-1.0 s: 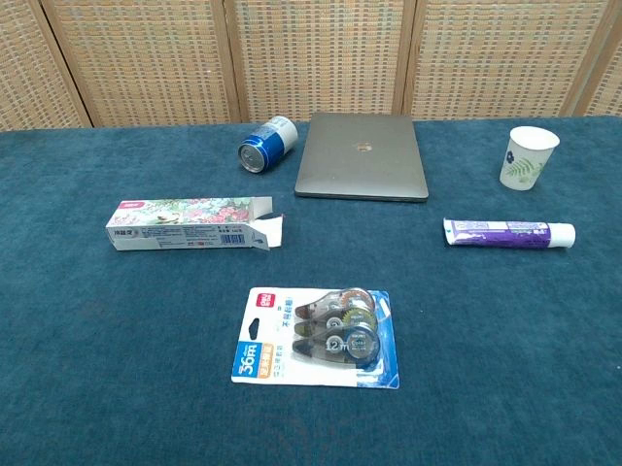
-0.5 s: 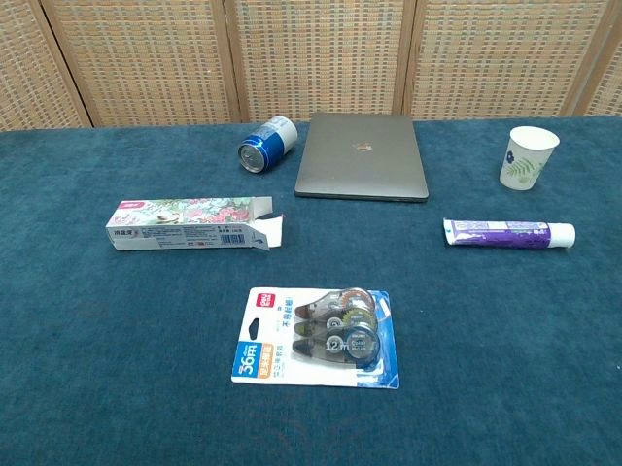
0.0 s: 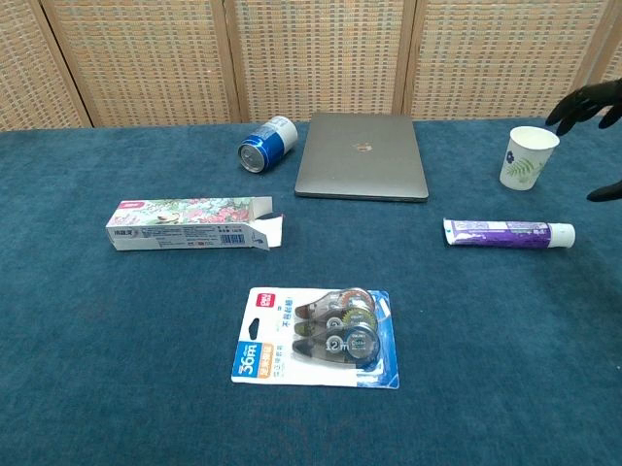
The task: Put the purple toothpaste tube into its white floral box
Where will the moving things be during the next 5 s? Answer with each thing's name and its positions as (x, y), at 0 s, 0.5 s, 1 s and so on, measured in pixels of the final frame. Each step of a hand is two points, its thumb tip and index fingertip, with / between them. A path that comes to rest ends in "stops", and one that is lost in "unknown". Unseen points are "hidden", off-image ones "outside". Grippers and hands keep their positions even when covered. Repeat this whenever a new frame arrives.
purple toothpaste tube: (509, 234) (509, 234) (509, 234) (508, 230) (526, 203) (559, 186) (574, 160) (581, 100) (549, 0) (537, 0) (529, 0)
white floral toothpaste box: (192, 223) (192, 223) (192, 223) (192, 223) (192, 223) (192, 223) (208, 204) (245, 157) (348, 127) (407, 107) (403, 89)
left robot hand: outside outside outside outside outside (74, 226)/(126, 133) (166, 225)/(204, 154) (217, 180)/(235, 125) (317, 155)/(327, 102) (370, 139)/(380, 80) (365, 124)/(374, 65)
right robot hand: (588, 198)/(558, 134) (534, 235)/(527, 199) (527, 244)/(524, 215) (521, 236)/(520, 217) (541, 207)/(538, 187) (581, 190)/(577, 167) (597, 188)/(590, 165) outside outside outside outside

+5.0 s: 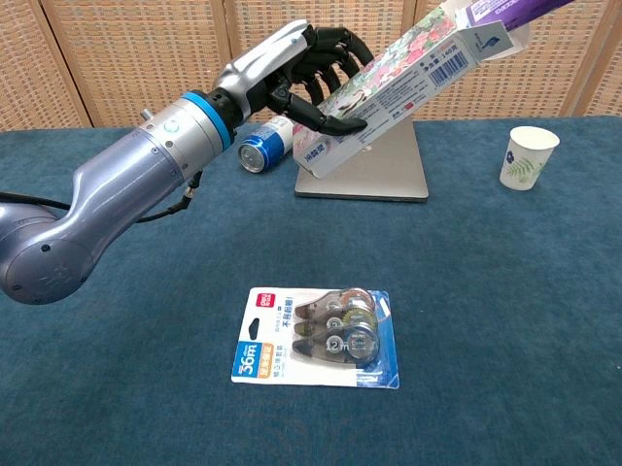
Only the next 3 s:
purple toothpaste tube: (529, 0) (525, 9) (507, 34) hidden hidden hidden hidden
white floral toothpaste box: (403, 89) (424, 89) (437, 83) (429, 65) (361, 123) (275, 200) (255, 230)
left robot hand: (365, 124)/(374, 65) (384, 125)/(394, 63) (397, 121)/(405, 58) (406, 98)/(404, 39) (330, 151)/(344, 94) (246, 222)/(267, 174) (182, 210)/(208, 116)

